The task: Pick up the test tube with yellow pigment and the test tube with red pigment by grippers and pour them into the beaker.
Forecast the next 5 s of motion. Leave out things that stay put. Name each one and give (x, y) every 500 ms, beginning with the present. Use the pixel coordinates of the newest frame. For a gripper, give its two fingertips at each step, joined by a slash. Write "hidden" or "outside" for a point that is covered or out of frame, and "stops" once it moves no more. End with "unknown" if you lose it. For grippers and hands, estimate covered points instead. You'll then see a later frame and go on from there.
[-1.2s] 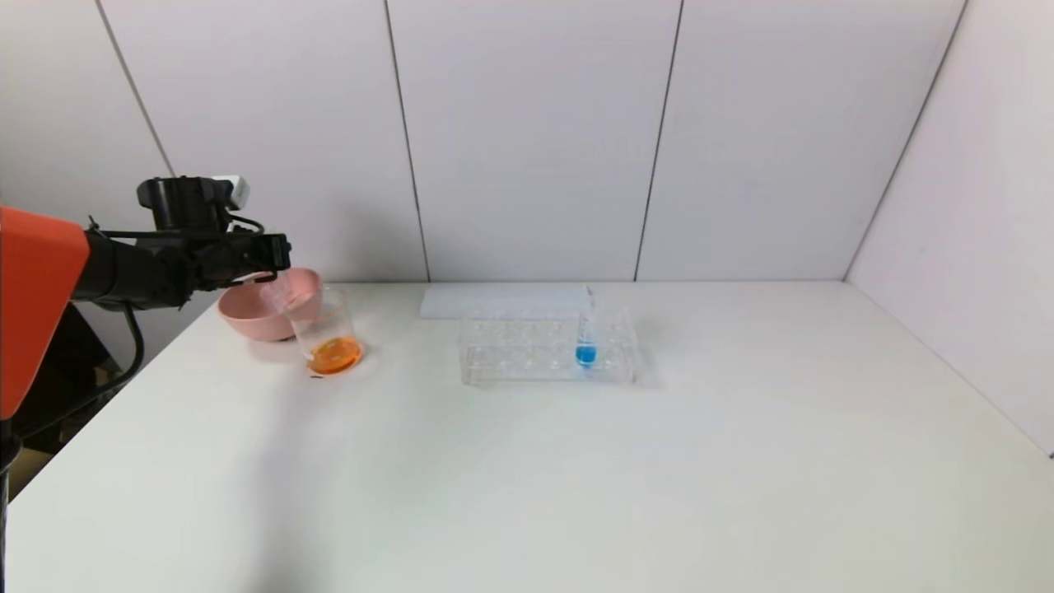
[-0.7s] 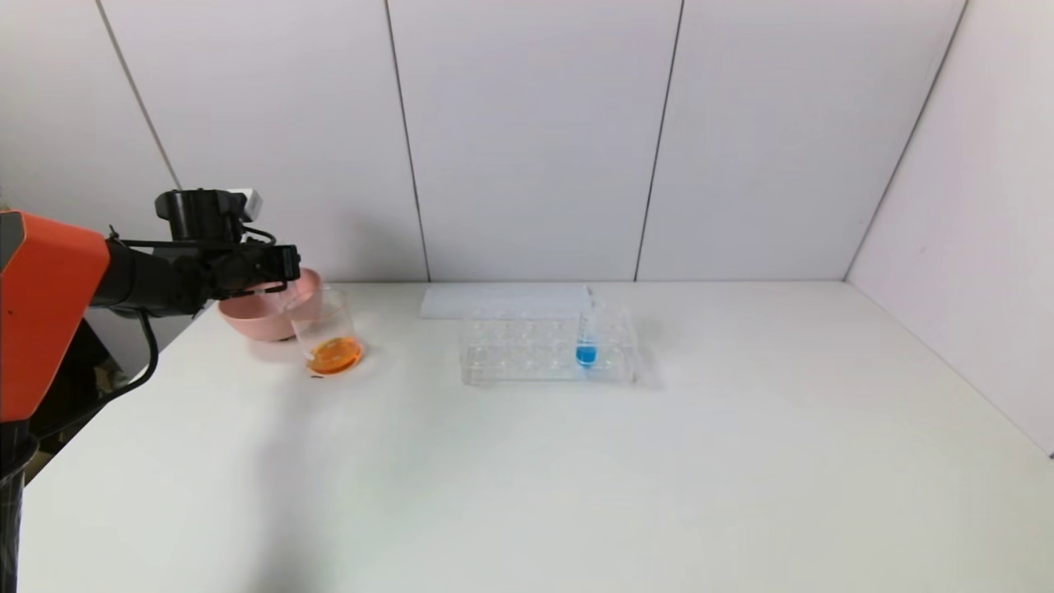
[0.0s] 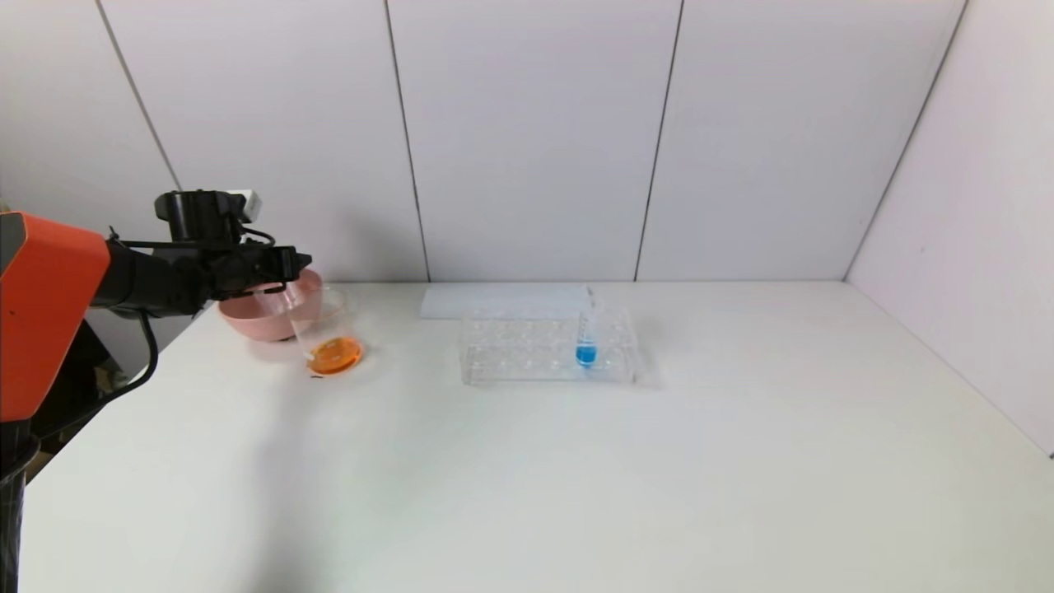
robot's left gripper: (267, 261)/(306, 258) (253, 258)/(312, 254) (222, 231)/(288, 228) (139, 193)/(224, 191) outside/(86, 259) outside outside outside outside outside outside

